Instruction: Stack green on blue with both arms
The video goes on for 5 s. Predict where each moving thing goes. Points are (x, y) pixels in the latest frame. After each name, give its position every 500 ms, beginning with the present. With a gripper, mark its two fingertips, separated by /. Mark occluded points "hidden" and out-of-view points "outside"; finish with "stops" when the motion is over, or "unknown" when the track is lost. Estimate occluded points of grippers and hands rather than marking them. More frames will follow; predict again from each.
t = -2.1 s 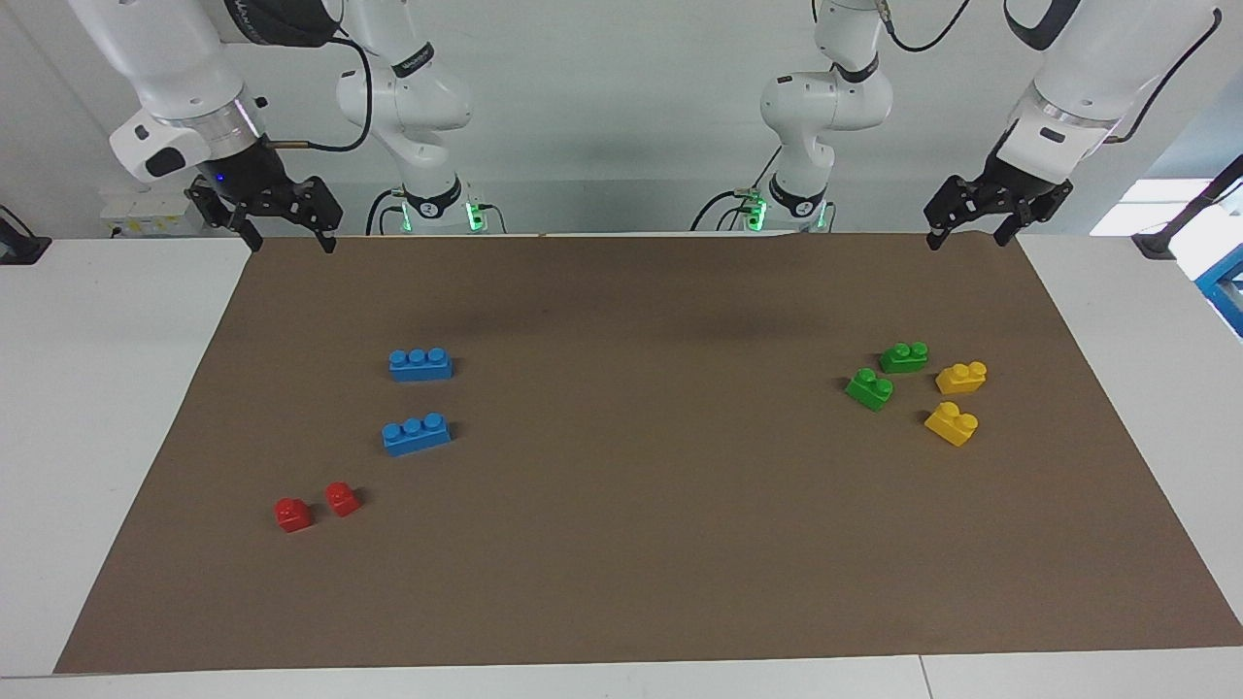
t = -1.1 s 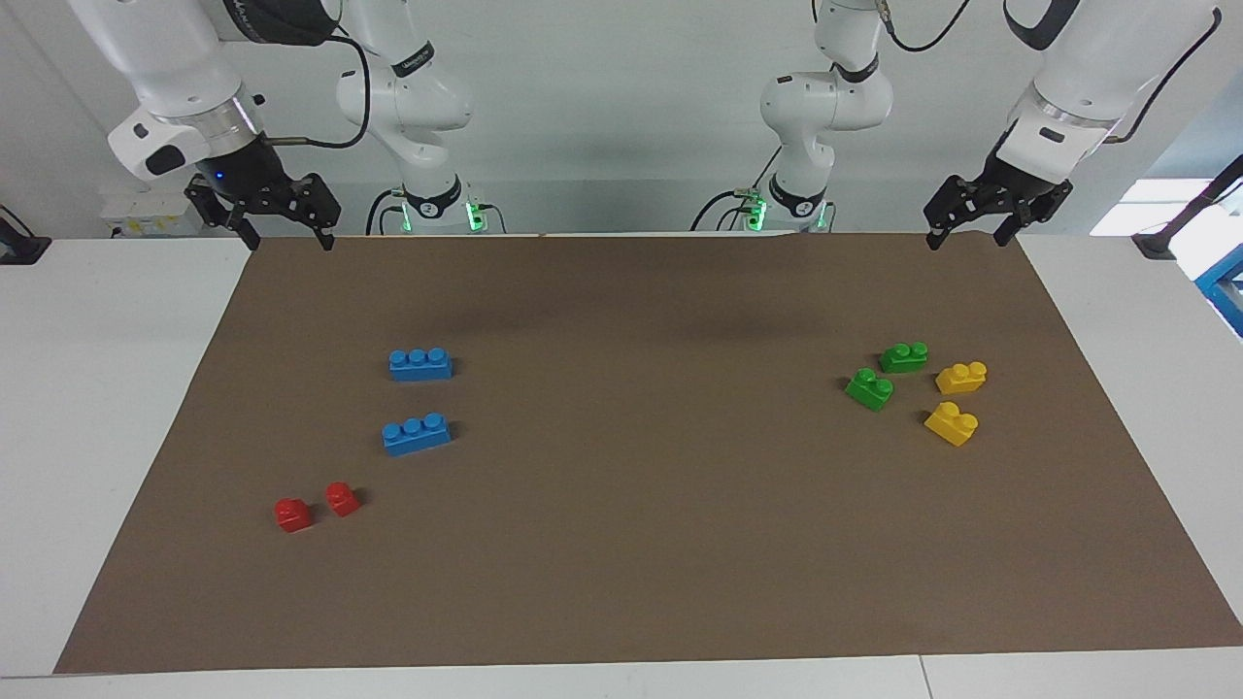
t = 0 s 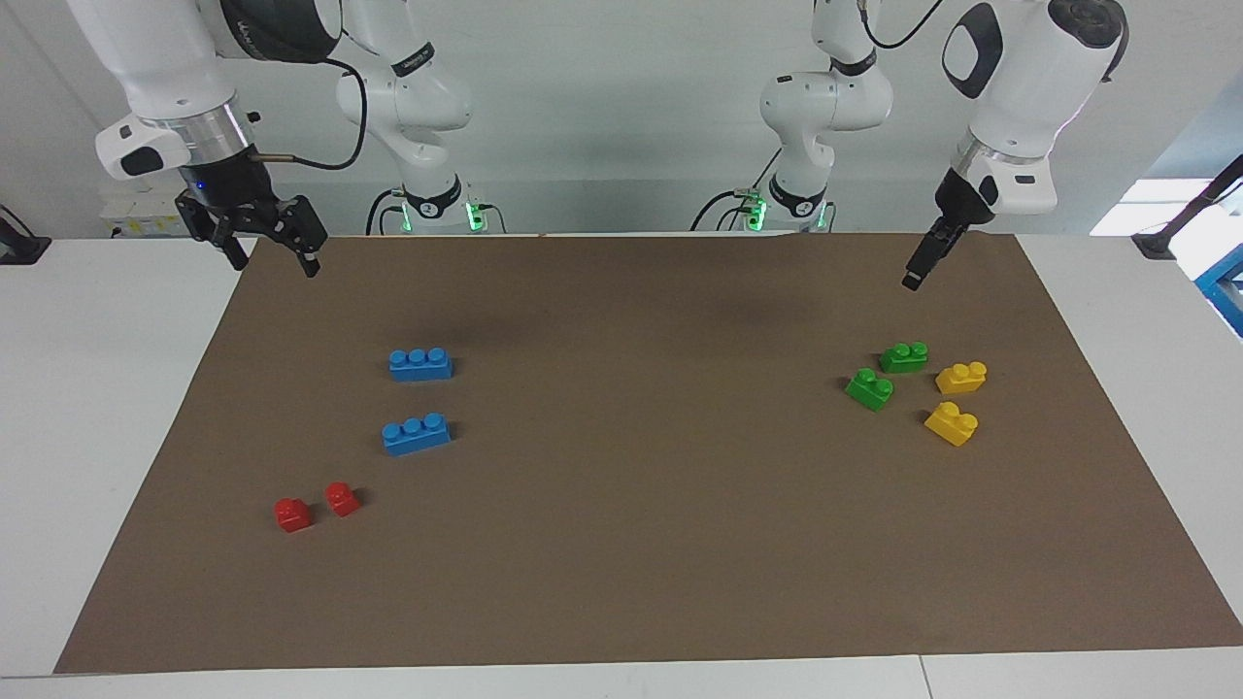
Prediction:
green brick: (870, 388) (870, 388) (870, 388) (870, 388) (870, 388) (870, 388) (870, 388) (870, 387) (887, 377) (890, 355) (878, 334)
robot's left gripper: (913, 286)/(938, 255) (899, 328)/(918, 294) (882, 381)/(900, 346) (886, 402)/(897, 365) (878, 405)/(889, 368) (870, 407)/(882, 370) (869, 411)/(879, 381) (874, 406)/(878, 392) (892, 398)/(896, 383) (897, 373)/(898, 356) (893, 353)/(889, 335)
robot's right gripper: (244, 266)/(311, 273) (288, 278)/(321, 311) (321, 307)/(329, 354) (329, 332)/(331, 381) (347, 362)/(354, 406) (365, 369)/(371, 411) (369, 387)/(376, 428) (371, 392)/(378, 434) (379, 399)/(379, 444) (384, 399)/(385, 443) (389, 404)/(391, 448)

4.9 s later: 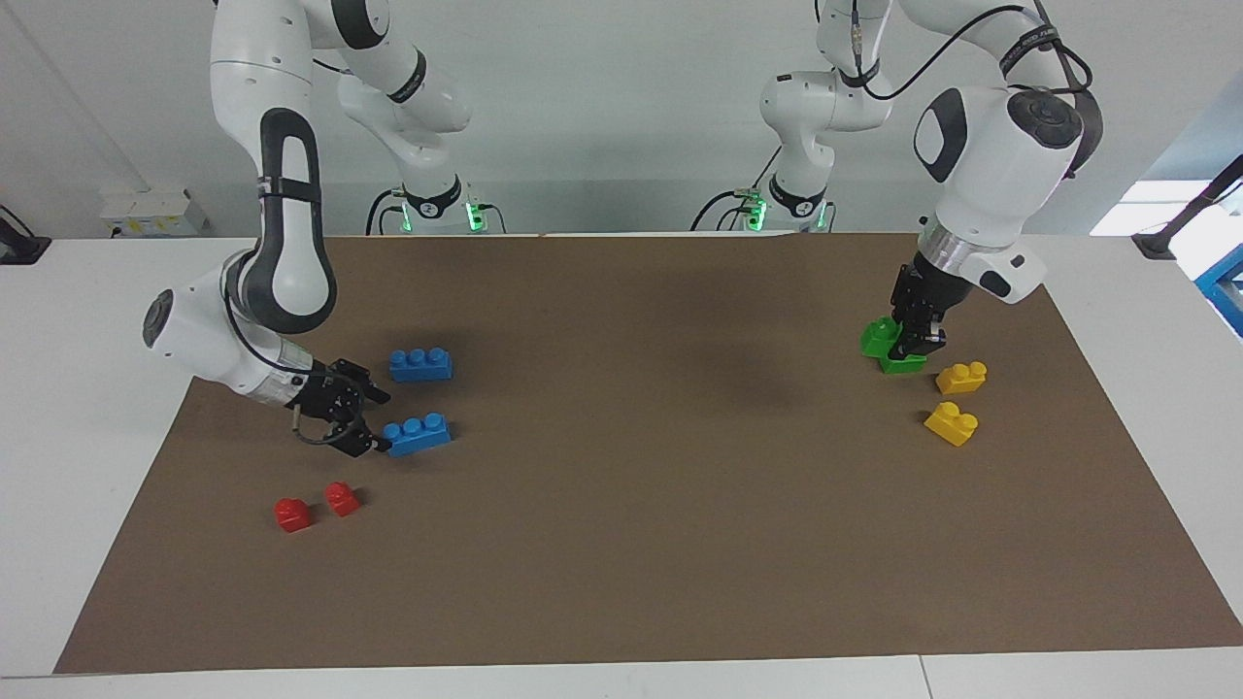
long blue brick: (416, 433) (416, 433) (416, 428) (419, 415) (429, 402) (463, 390) (531, 383) (596, 382) (621, 381) stops
green brick: (884, 338) (867, 328) (866, 328) (866, 327) (860, 323) (844, 317) (830, 311) (777, 308) (713, 312) (675, 324) (649, 336)
robot's left gripper: (898, 358)/(894, 341) (883, 347)/(879, 330) (881, 347)/(876, 329) (881, 346)/(877, 328) (879, 344)/(871, 326) (857, 332)/(851, 314) (847, 328)/(840, 310) (799, 323)/(791, 305) (728, 326)/(721, 309) (687, 341)/(680, 325) (662, 351)/(656, 337)
robot's right gripper: (387, 403)/(388, 446) (397, 416)/(399, 459) (399, 423)/(401, 461) (399, 430)/(405, 442) (417, 410)/(422, 424) (449, 398)/(453, 414) (520, 386)/(523, 403) (585, 388)/(587, 404) (607, 383)/(608, 399) stops

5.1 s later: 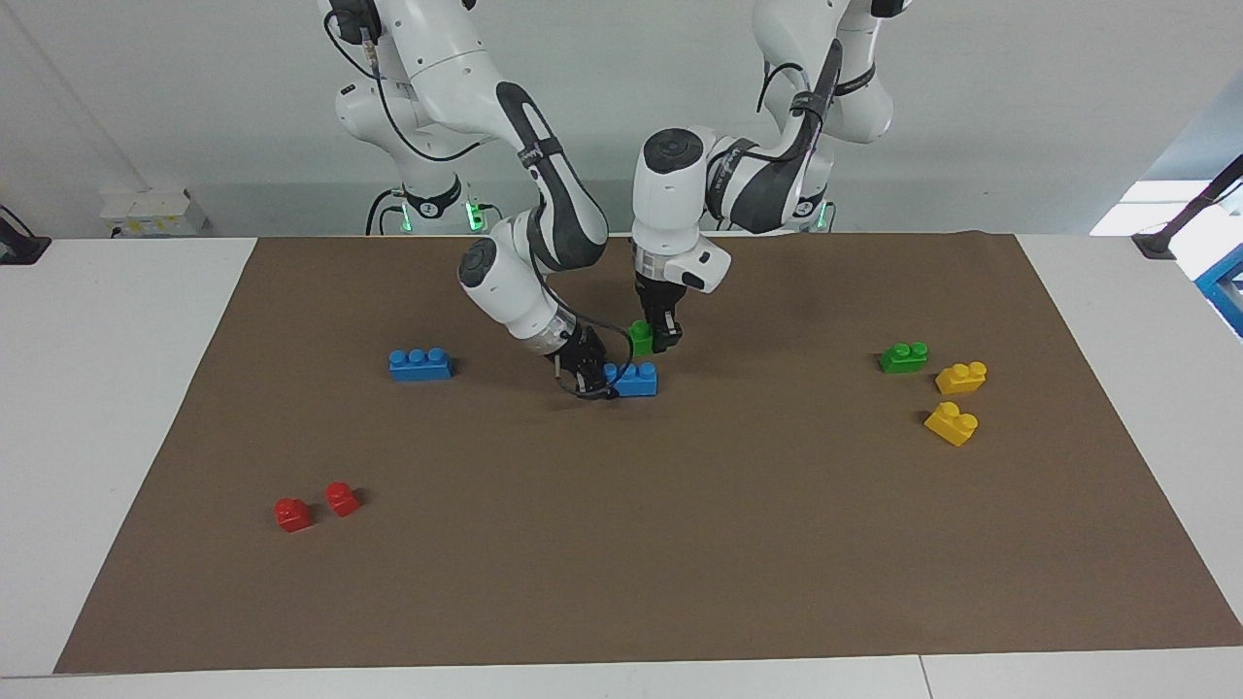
green brick: (645, 338) (636, 347) (633, 354) (634, 359) stops
robot's left gripper: (659, 352)/(653, 337) (647, 359)/(642, 345) (643, 367)/(638, 353) (647, 374)/(643, 360) (647, 379)/(643, 366) (647, 386)/(642, 364) (671, 384)/(664, 346) (723, 383)/(721, 344) (763, 395)/(770, 354) (822, 399)/(844, 361) (888, 376)/(925, 348)
robot's right gripper: (613, 381)/(614, 397) (613, 381)/(614, 397) (613, 381)/(615, 397) (613, 381)/(615, 397) (613, 381)/(615, 397) (613, 381)/(615, 397) (611, 376)/(613, 402) (608, 370)/(611, 405) (556, 368)/(556, 408) (460, 351)/(467, 393) (357, 346)/(382, 376)

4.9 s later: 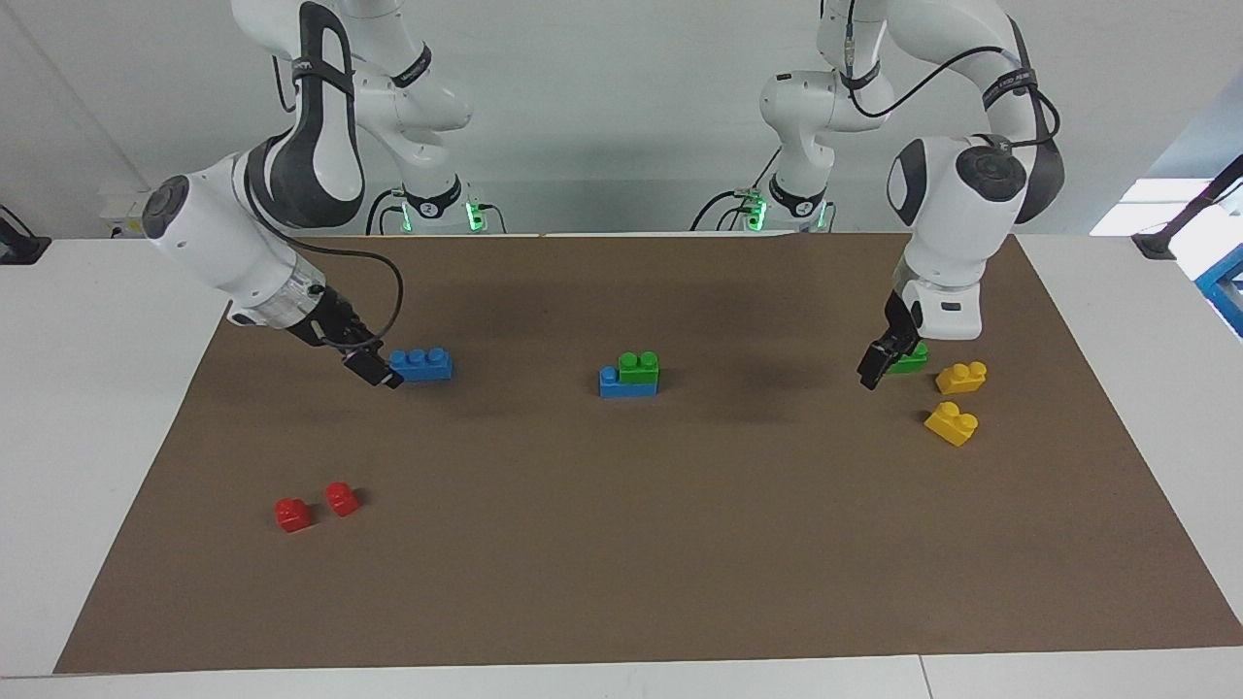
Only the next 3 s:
robot's left gripper: (871, 385)/(904, 353) (936, 335)/(986, 317) (946, 287)/(1003, 274) (952, 269)/(1011, 257) (962, 261)/(1021, 249) (959, 240)/(1020, 230) (954, 242)/(1016, 233)
robot's right gripper: (379, 350)/(398, 383) (300, 329)/(345, 345) (236, 271)/(304, 271) (214, 256)/(286, 258) (239, 260)/(313, 259) stops

